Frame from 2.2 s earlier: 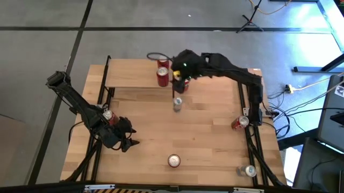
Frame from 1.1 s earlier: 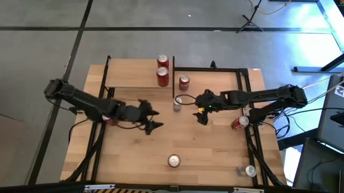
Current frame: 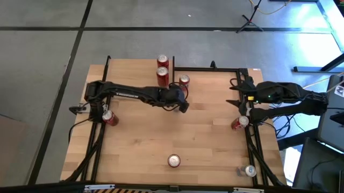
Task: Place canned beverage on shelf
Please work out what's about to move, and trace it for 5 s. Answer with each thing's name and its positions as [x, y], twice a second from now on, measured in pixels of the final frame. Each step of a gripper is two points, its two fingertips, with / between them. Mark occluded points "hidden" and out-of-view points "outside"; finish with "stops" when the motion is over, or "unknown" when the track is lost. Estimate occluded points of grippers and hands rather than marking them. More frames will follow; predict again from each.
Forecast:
slim silver can: hidden hidden hidden hidden [144, 76] [147, 68] [150, 66] stops
robot's left gripper: [176, 97]/[186, 102] [176, 101]/[185, 107] [178, 103]/[183, 106] [162, 101]/[168, 105] [142, 79]/[149, 81] [142, 62]/[149, 64] [147, 61]/[154, 63] [148, 61]/[155, 64] [147, 61]/[156, 64] [149, 57]/[157, 63] [158, 88]/[163, 99]
robot's right gripper: [226, 100]/[230, 89] [227, 99]/[230, 88] [227, 98]/[231, 87] [225, 98]/[229, 87] [221, 99]/[225, 87] [217, 100]/[220, 89] [215, 100]/[218, 88] [215, 100]/[218, 88] [215, 100]/[218, 88] [214, 105]/[216, 93] [216, 114]/[216, 103]

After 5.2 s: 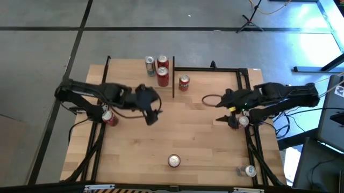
slim silver can: [246, 171] [246, 171] [246, 171] [246, 171] [246, 171] [245, 171] [238, 169] [227, 167] [204, 143] hidden hidden
robot's left gripper: [157, 100]/[162, 111] [152, 127]/[155, 139] [151, 128]/[154, 140] [151, 128]/[153, 141] [151, 128]/[153, 141] [151, 128]/[153, 141] [152, 128]/[154, 141] [152, 132]/[154, 144] [149, 140]/[150, 153] stops
robot's right gripper: [216, 119]/[216, 108] [219, 143]/[222, 132] [238, 164]/[243, 153] [245, 169]/[253, 160] [244, 172]/[253, 163] [244, 173]/[254, 165] [246, 175]/[253, 168] [232, 168]/[235, 160] [209, 140]/[210, 132] [201, 133]/[202, 125] [197, 136]/[197, 127]

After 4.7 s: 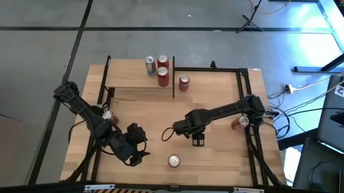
slim silver can: hidden hidden [193, 133] [193, 133] [193, 133] [193, 133] [193, 132] [193, 131] [172, 113] [153, 91] [150, 78]
robot's left gripper: [148, 141]/[150, 153] [148, 140]/[150, 153] [157, 133]/[159, 145] [184, 119]/[187, 131] [193, 120]/[196, 131] [195, 124]/[198, 134] [194, 126]/[197, 136] [194, 125]/[197, 131] [175, 108]/[178, 114] [153, 82]/[156, 88] [150, 71]/[152, 76]
robot's right gripper: [199, 134]/[199, 127] [194, 138]/[195, 127] [207, 137]/[208, 123] [227, 136]/[229, 123] [229, 136]/[231, 124] [229, 136]/[231, 123] [229, 136]/[231, 123] [229, 135]/[231, 123] [225, 124]/[229, 112] [218, 104]/[225, 94] [216, 100]/[223, 91]

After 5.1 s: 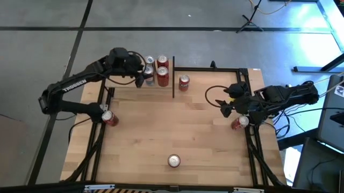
robot's left gripper: [149, 69]/[152, 74] [151, 68]/[153, 73] [150, 66]/[154, 73] [143, 59]/[147, 66] [153, 85]/[154, 93] [138, 102]/[140, 110] [125, 108]/[128, 117] [115, 104]/[122, 115] [112, 106]/[114, 119] [107, 108]/[108, 121] [109, 110]/[110, 122]
robot's right gripper: [216, 100]/[223, 91] [217, 98]/[224, 89] [217, 98]/[224, 89] [216, 99]/[223, 90] [226, 109]/[233, 100] [222, 109]/[229, 100] [218, 108]/[224, 99] stops

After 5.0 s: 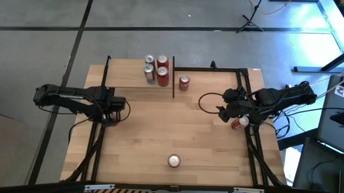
red soda can: [111, 118] [117, 116] [127, 119] [138, 133] hidden hidden hidden hidden hidden hidden hidden
robot's left gripper: [109, 110]/[110, 122] [109, 112]/[109, 120] [124, 111]/[122, 119] [134, 122]/[127, 129] [137, 123]/[130, 132] [138, 118]/[138, 132] [149, 129]/[158, 137] [131, 126]/[144, 127] [128, 127]/[140, 128] [129, 127]/[141, 128] [135, 122]/[142, 128]
robot's right gripper: [217, 106]/[224, 97] [217, 105]/[224, 97] [217, 107]/[223, 97] [219, 110]/[223, 99] [219, 112]/[222, 101] stops

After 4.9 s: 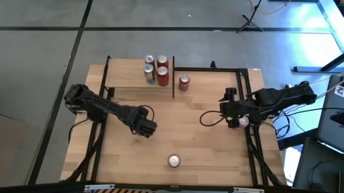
red soda can: hidden [149, 103] [137, 82] [136, 74] [138, 70] [138, 70] [139, 69] stops
robot's left gripper: [134, 123]/[142, 128] [142, 101]/[145, 110] [135, 76]/[136, 86] [130, 62]/[131, 72] [136, 63]/[137, 72] [137, 62]/[138, 72] [140, 59]/[140, 71] [138, 57]/[139, 68] [138, 47]/[142, 59] [142, 65]/[145, 77] [153, 85]/[155, 97]
robot's right gripper: [220, 114]/[220, 102] [214, 100]/[217, 88] [212, 89]/[217, 79] [213, 88]/[217, 77] [212, 91]/[215, 81] [212, 92]/[214, 82] [211, 92]/[214, 82] [211, 92]/[214, 82] [213, 92]/[216, 81] [230, 106]/[234, 98] [238, 116]/[242, 109]

